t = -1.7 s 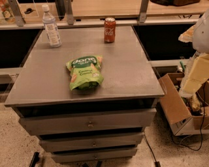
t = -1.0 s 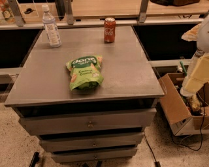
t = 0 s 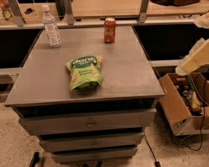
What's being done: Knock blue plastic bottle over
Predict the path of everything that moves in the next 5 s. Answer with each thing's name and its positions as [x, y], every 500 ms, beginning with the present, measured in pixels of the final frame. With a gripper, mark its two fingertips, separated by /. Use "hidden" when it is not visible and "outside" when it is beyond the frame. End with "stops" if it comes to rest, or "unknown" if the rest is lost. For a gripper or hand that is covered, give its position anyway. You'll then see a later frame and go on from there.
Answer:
robot gripper: [178, 72]/[195, 22] [164, 53]/[189, 12] [151, 37]/[178, 5] [137, 21]/[161, 0] outside outside outside [86, 3]/[100, 0] [69, 7]/[83, 0] [55, 12]/[69, 2] [53, 18]/[66, 7]

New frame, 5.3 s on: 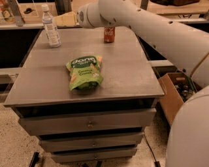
robot gripper: [54, 22]/[65, 10] [55, 25]/[66, 13] [54, 25]/[65, 13] [50, 23]/[61, 12] [48, 23]/[59, 11] [46, 25]/[57, 13] [43, 28]/[55, 17] [39, 31]/[51, 19] [35, 34]/[47, 21] [35, 34]/[46, 23] [39, 32]/[44, 25]

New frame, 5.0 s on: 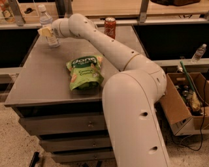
robot gripper: [39, 32]/[44, 25] [40, 32]/[45, 26] [41, 32]/[46, 26] [42, 33]/[47, 27] stops

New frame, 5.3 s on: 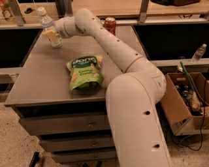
clear blue plastic bottle with white cap: [51, 30] [51, 30] [51, 30] [51, 30] [51, 30] [51, 30] [51, 30] [48, 28] [45, 26] [47, 33] [48, 39]
robot gripper: [43, 34]/[48, 28] [43, 34]/[48, 28] [43, 34]/[48, 28] [43, 34]/[48, 28] [43, 34]/[48, 28] [43, 34]/[48, 28] [44, 36]/[48, 29] [46, 36]/[46, 28] [48, 36]/[44, 26] [50, 41]/[45, 32] [52, 47]/[46, 38]

